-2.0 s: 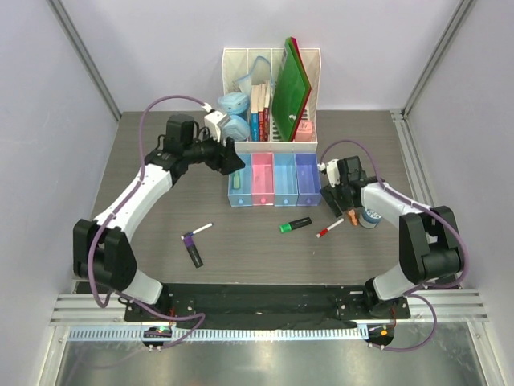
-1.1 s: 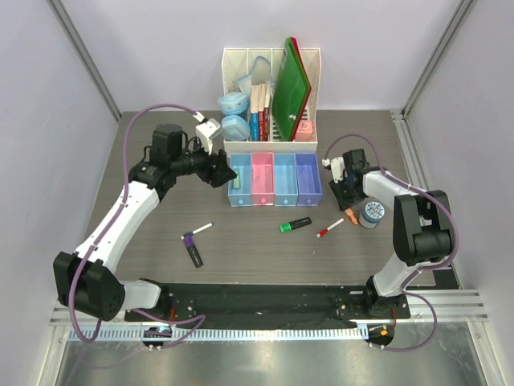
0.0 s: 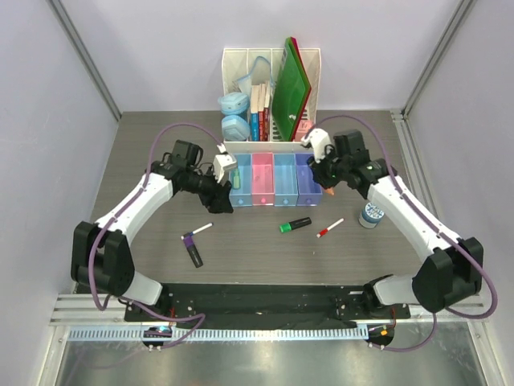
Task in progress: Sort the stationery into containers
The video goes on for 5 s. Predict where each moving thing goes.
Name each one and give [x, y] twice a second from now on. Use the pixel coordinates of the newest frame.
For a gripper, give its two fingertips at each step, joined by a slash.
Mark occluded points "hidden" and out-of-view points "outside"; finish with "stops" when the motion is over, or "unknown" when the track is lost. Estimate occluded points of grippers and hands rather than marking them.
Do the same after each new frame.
small orange pen: [327, 187] hidden [285, 170] [267, 170] [254, 171] [251, 174] [247, 175] hidden [246, 175] stops
robot's left gripper: [227, 198]/[233, 210] [210, 214]/[214, 225] [198, 223]/[201, 234] [191, 230]/[195, 240] [190, 230]/[194, 239] [187, 229]/[193, 239] [186, 229]/[191, 239] [187, 230]/[192, 239] [188, 231]/[192, 240] [187, 237]/[192, 246] [186, 240]/[190, 248]
robot's right gripper: [316, 178]/[321, 173] [303, 159]/[305, 152] [272, 175]/[271, 168] [253, 177]/[250, 172] [243, 182]/[240, 176] [242, 183]/[237, 176] [242, 183]/[235, 172] [256, 172]/[254, 154] [303, 219]/[301, 203] [296, 223]/[295, 209] [293, 226]/[292, 211]

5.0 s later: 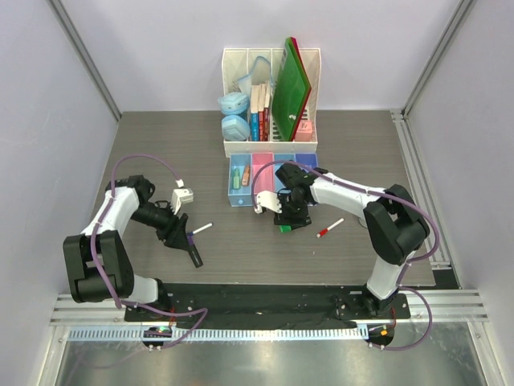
green-capped black highlighter: [296, 224] [294, 225] [289, 216] [277, 190] [265, 165] [262, 166] [260, 174] [257, 179] stops
robot's left gripper: [185, 240]/[190, 248] [185, 239]/[190, 247] [185, 238]/[190, 247] [184, 237]/[189, 246] [184, 237]/[189, 246] [184, 237]/[189, 246] [184, 238]/[190, 248] [181, 240]/[187, 247] [168, 238]/[184, 242] [169, 247]/[189, 256] [175, 239]/[192, 250]
robot's right gripper: [293, 226]/[292, 212] [293, 228]/[293, 224] [289, 224]/[290, 219] [264, 177]/[268, 172] [262, 157]/[266, 155] [260, 168]/[264, 166] [260, 173]/[265, 170] [258, 177]/[269, 171] [261, 164]/[273, 156] [261, 174]/[272, 164] [263, 175]/[274, 165]

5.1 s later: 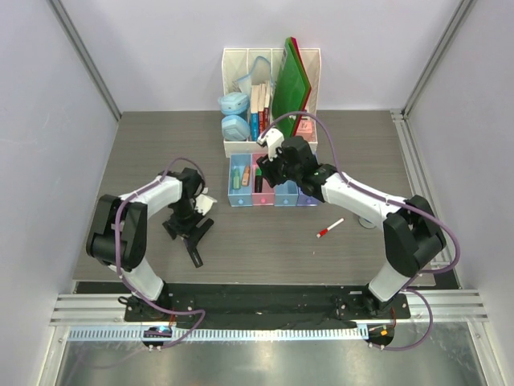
purple-capped black highlighter: [193, 251] [193, 251] [198, 247] [197, 248] [196, 247] [196, 247] [196, 247] [195, 246] [192, 244] [197, 237] [212, 210]
robot's left gripper: [176, 239]/[193, 251] [179, 241]/[195, 253] [172, 239]/[188, 253] [170, 235]/[185, 249] [174, 222]/[187, 236] [188, 202]/[202, 215] [190, 232]/[203, 242] [188, 241]/[201, 250] [191, 244]/[196, 247] [195, 238]/[200, 242] [208, 212]/[213, 216]

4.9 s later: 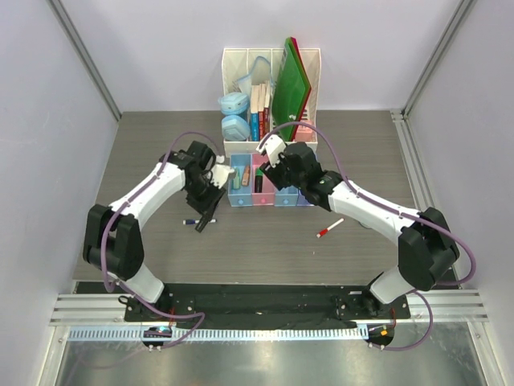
purple-capped black highlighter: [206, 218] [238, 183] [258, 172] [263, 172] [267, 181] stops
robot's left gripper: [206, 215]/[211, 219] [240, 181]/[244, 184] [260, 166]/[264, 167] [260, 172]/[264, 174] [260, 171]/[269, 175] [239, 176]/[249, 185] [211, 198]/[223, 206] [195, 217]/[207, 224] [195, 232]/[207, 235] [187, 230]/[201, 234] [191, 219]/[205, 223]
robot's right gripper: [271, 174]/[282, 162] [298, 165]/[316, 152] [313, 166]/[332, 154] [310, 180]/[326, 164] [319, 216]/[327, 196] [322, 230]/[327, 209] [327, 219]/[332, 198] [342, 233]/[345, 210] stops

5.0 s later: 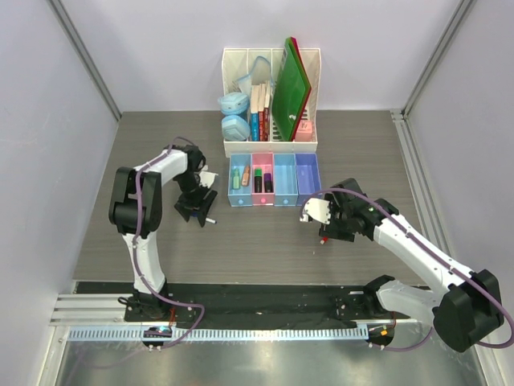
blue-capped white marker: [202, 216] [204, 212] [201, 211] [198, 213] [202, 216] [202, 206] [203, 206] [210, 199] [218, 194] [219, 192] [222, 188]
red-capped white marker: [331, 230] [331, 230] [331, 230] [331, 230] hidden hidden hidden [300, 202] [285, 164] [282, 170] [286, 174]
robot's left gripper: [190, 221]/[204, 225] [196, 206]/[210, 211] [198, 205]/[210, 212] [202, 212]/[202, 212] [206, 214]/[206, 215] [206, 204]/[206, 204] [206, 204]/[207, 204] [214, 193]/[214, 193] [222, 191]/[222, 192] [223, 189]/[223, 189] [225, 186]/[226, 187]
robot's right gripper: [341, 231]/[345, 209] [340, 231]/[344, 209] [341, 231]/[344, 209] [343, 232]/[346, 210] [342, 246]/[338, 224] [332, 246]/[327, 228] [323, 235]/[322, 234] [281, 198]/[281, 196] [282, 158]/[283, 157] [280, 166]/[280, 165] [282, 168]/[289, 162]

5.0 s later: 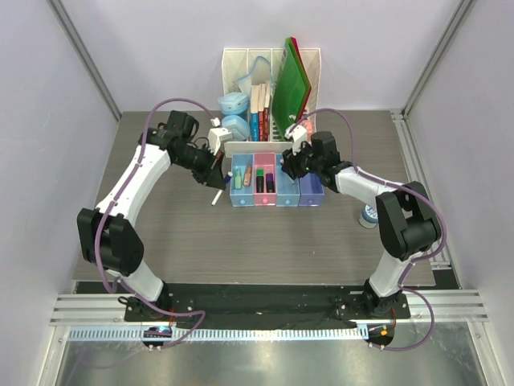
blue-capped white marker: [222, 188] [230, 183] [272, 170] [282, 160] [284, 177] [279, 187] stops
round blue-and-white tub: [371, 215] [371, 215] [371, 215] [371, 215] [371, 215] [371, 215] [371, 215] [371, 215] [371, 215] [373, 190] [333, 170]
robot's left gripper: [225, 186]/[226, 187] [233, 180]/[233, 180] [274, 166]/[274, 167] [286, 151]/[286, 151] [283, 158]/[287, 157] [277, 164]/[284, 164] [254, 169]/[264, 177] [226, 182]/[243, 197] [214, 189]/[231, 205] [207, 195]/[225, 210] [191, 200]/[211, 212]
robot's right gripper: [282, 168]/[289, 162] [288, 169]/[298, 159] [317, 190]/[331, 174] [324, 200]/[338, 184] [332, 192]/[347, 177] [353, 188]/[372, 176] [361, 208]/[384, 198] [361, 213]/[382, 204] [363, 213]/[381, 206] [365, 191]/[383, 184] [327, 170]/[342, 161]

